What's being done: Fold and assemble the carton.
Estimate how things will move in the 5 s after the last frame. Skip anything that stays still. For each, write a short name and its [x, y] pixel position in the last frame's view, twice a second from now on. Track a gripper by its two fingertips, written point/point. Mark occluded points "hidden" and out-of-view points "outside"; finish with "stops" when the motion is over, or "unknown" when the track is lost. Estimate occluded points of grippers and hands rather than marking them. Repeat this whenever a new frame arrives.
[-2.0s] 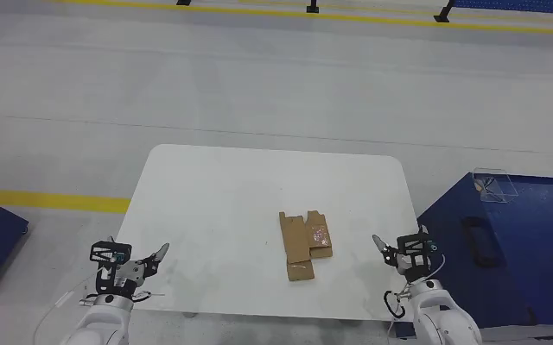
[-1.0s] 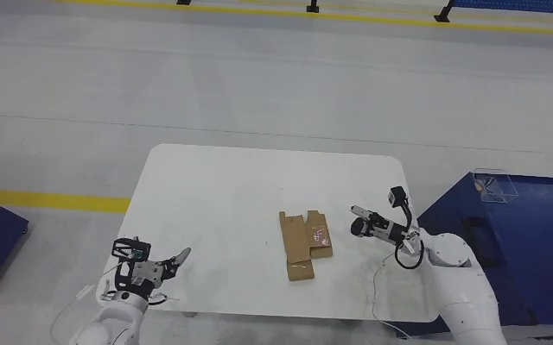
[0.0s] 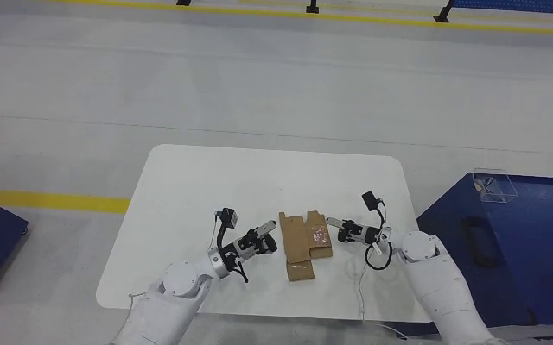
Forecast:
brown cardboard carton: [304, 243] [297, 242] [287, 240] [287, 239] [287, 237] [292, 224] [300, 215] [303, 235] [327, 248] [406, 239] [386, 175]
robot's left gripper: [276, 238]/[274, 222] [273, 236]/[277, 217] [268, 235]/[275, 217] [262, 235]/[276, 220] [264, 240]/[277, 223] [261, 236]/[269, 218] [238, 232]/[240, 217] stops
robot's right gripper: [327, 219]/[338, 232] [315, 227]/[325, 240] [311, 225]/[316, 241] [308, 227]/[313, 243] [302, 226]/[307, 238] [304, 225]/[304, 225] [330, 231]/[330, 231] [337, 256]/[337, 255] [337, 255]/[336, 255] [469, 232]/[467, 232] [353, 194]/[353, 195]

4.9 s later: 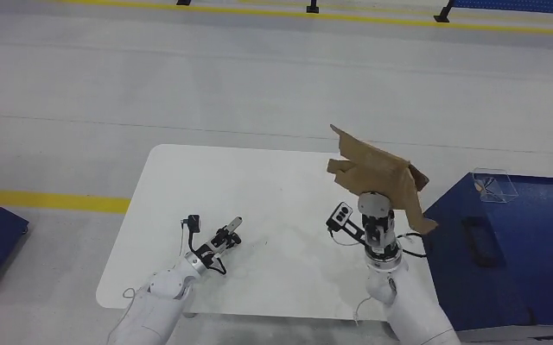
brown cardboard carton: [380, 175] [411, 176] [379, 185] [344, 198] [429, 164] [392, 181] [373, 205] [471, 190] [359, 221] [345, 224] [436, 181]
robot's right gripper: [375, 189]/[375, 190] [377, 177]/[377, 178] [422, 201]/[421, 201] [362, 215]/[362, 215] [446, 186]/[446, 186] [421, 196]/[422, 196] [388, 237]/[388, 237] [482, 225]/[483, 224] [364, 237]/[364, 236] [363, 240]/[363, 239] [467, 197]/[466, 197]

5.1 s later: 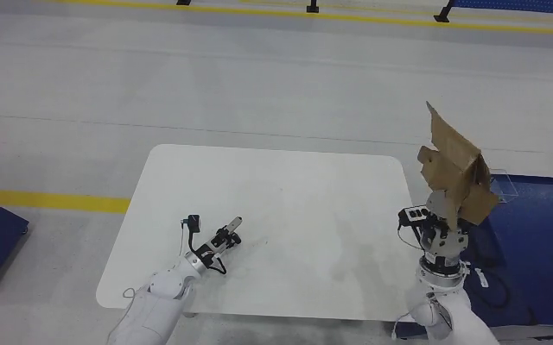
brown cardboard carton: [458, 171] [403, 190] [347, 210] [322, 227] [291, 252] [279, 263] [277, 254] [281, 232] [290, 246] [287, 249] [294, 245]
robot's left gripper: [238, 232]/[240, 217] [238, 232]/[240, 217] [238, 232]/[240, 217] [243, 239]/[204, 199] [268, 265]/[250, 244] [274, 263]/[270, 255] [262, 241]/[262, 241] [269, 228]/[268, 228] [279, 239]/[279, 239] [276, 239]/[276, 238] [225, 222]/[194, 208]
robot's right gripper: [452, 189]/[451, 189] [392, 197]/[392, 197] [373, 220]/[372, 220] [345, 226]/[345, 226] [311, 251]/[311, 252] [302, 261]/[302, 261] [322, 241]/[303, 257] [335, 271]/[324, 238] [310, 271]/[304, 245] [296, 266]/[296, 265] [305, 253]/[305, 253]

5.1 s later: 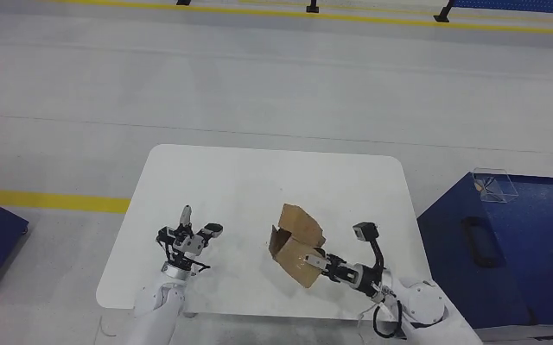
brown cardboard carton: [296, 244] [283, 291] [290, 298] [289, 299] [288, 298] [292, 291] [302, 284] [306, 290] [299, 293] [295, 303] [295, 303]
robot's left gripper: [219, 222]/[187, 206] [242, 231]/[204, 215] [269, 269]/[249, 240] [266, 266]/[244, 239] [266, 266]/[244, 239] [266, 266]/[244, 239] [244, 250]/[239, 241] [238, 263]/[265, 278] [239, 269]/[270, 281] [244, 279]/[277, 294] [249, 285]/[283, 300]
robot's right gripper: [305, 257]/[305, 257] [301, 298]/[301, 298] [303, 307]/[303, 306] [303, 307]/[303, 307] [303, 307]/[303, 307] [303, 306]/[304, 306] [322, 293]/[322, 292] [325, 296]/[325, 296] [316, 299]/[316, 298] [309, 307]/[309, 307] [308, 308]/[308, 308]

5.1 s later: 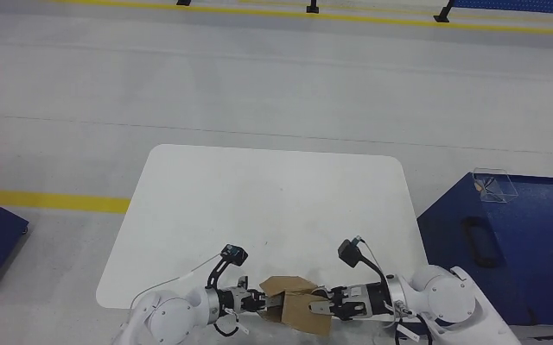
brown cardboard carton: [295, 304] [288, 306] [285, 303] [293, 285] [297, 272] [302, 269] [302, 262] [296, 250] [295, 247] [294, 246] [299, 251]
robot's left gripper: [250, 285]/[284, 300] [268, 289]/[279, 294] [276, 288]/[276, 288] [283, 286]/[283, 286] [292, 266]/[292, 266] [297, 272]/[297, 271] [299, 268]/[299, 267] [299, 265]/[299, 264] [299, 261]/[299, 261] [298, 261]/[298, 260] [303, 266]/[303, 265]
robot's right gripper: [308, 308]/[308, 308] [307, 308]/[307, 308] [307, 309]/[310, 297] [346, 301]/[337, 266] [344, 294]/[341, 260] [349, 257]/[367, 237] [336, 254]/[359, 240] [322, 260]/[346, 246] [320, 259]/[342, 244] [321, 263]/[343, 244] [328, 253]/[349, 239]

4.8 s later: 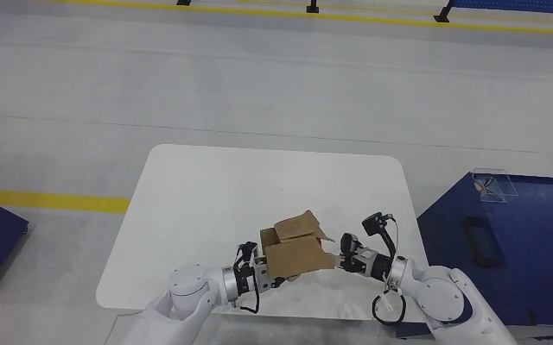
brown cardboard carton: [296, 246] [304, 260] [306, 267] [302, 262] [302, 260] [302, 259] [307, 266] [297, 254] [296, 253] [294, 251] [298, 254]
robot's left gripper: [302, 263]/[302, 262] [307, 274]/[307, 273] [307, 280]/[307, 280] [306, 274]/[306, 274] [305, 274]/[305, 273] [303, 267]/[303, 267] [310, 275]/[310, 274] [300, 260]/[300, 260] [301, 260]/[301, 259] [298, 257]/[298, 257] [303, 262]/[303, 262]
robot's right gripper: [320, 258]/[341, 241] [325, 253]/[347, 238] [321, 252]/[344, 237] [327, 257]/[346, 237] [316, 260]/[335, 240] [328, 254]/[346, 236] [317, 258]/[335, 239] [333, 254]/[349, 236] [313, 258]/[335, 239] [319, 242]/[344, 225] [312, 229]/[350, 210]

